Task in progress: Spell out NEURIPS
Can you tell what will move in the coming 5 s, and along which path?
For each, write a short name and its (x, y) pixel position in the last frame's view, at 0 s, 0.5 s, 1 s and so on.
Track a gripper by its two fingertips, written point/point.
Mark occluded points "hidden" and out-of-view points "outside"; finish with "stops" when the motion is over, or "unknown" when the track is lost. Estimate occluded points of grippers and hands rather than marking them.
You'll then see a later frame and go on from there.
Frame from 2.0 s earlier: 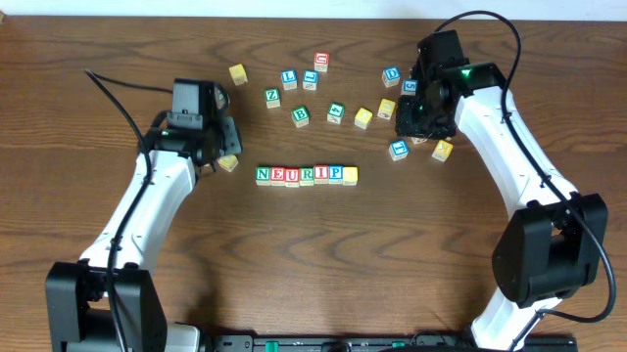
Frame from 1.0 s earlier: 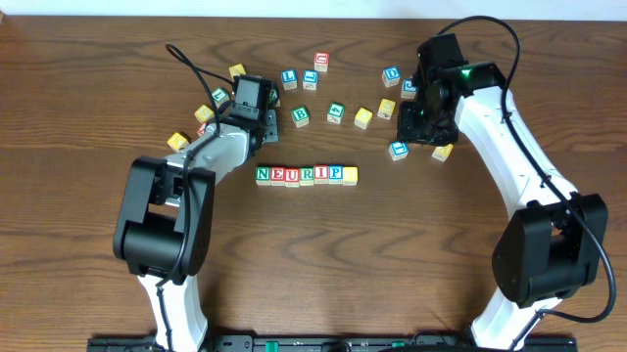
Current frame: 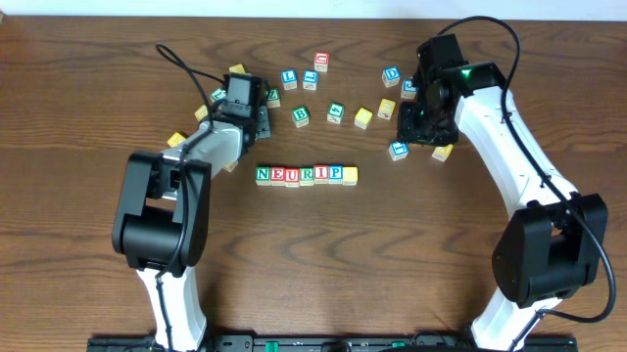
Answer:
robot's left gripper: (243, 118)/(261, 116) (239, 117)/(258, 115) (228, 97)/(249, 95) (220, 101)/(242, 98) (204, 110)/(227, 107) (173, 128)/(195, 121) (123, 122)/(156, 109) (101, 129)/(154, 107) stops
robot's right gripper: (400, 136)/(420, 138) (400, 136)/(421, 138) (400, 136)/(421, 138) (400, 135)/(421, 137) (401, 135)/(421, 137) (401, 129)/(423, 131) (420, 122)/(450, 125) (451, 125)/(503, 134) (454, 127)/(513, 137) (454, 134)/(513, 144) (456, 103)/(514, 111)

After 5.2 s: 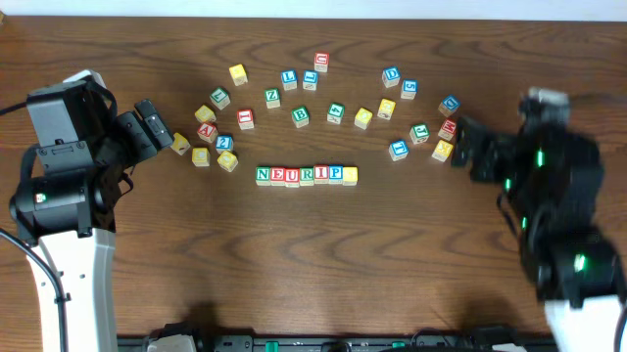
robot's left gripper: (101, 129)/(154, 107) (101, 129)/(154, 107) (101, 129)/(154, 107) (101, 129)/(154, 107) (101, 129)/(154, 107) (99, 132)/(152, 110) (100, 129)/(158, 113) (133, 182)/(184, 172) (141, 198)/(191, 190) (145, 202)/(195, 195) (146, 203)/(196, 196)
robot's right gripper: (460, 123)/(517, 130) (451, 187)/(501, 190) (447, 198)/(495, 200) stops

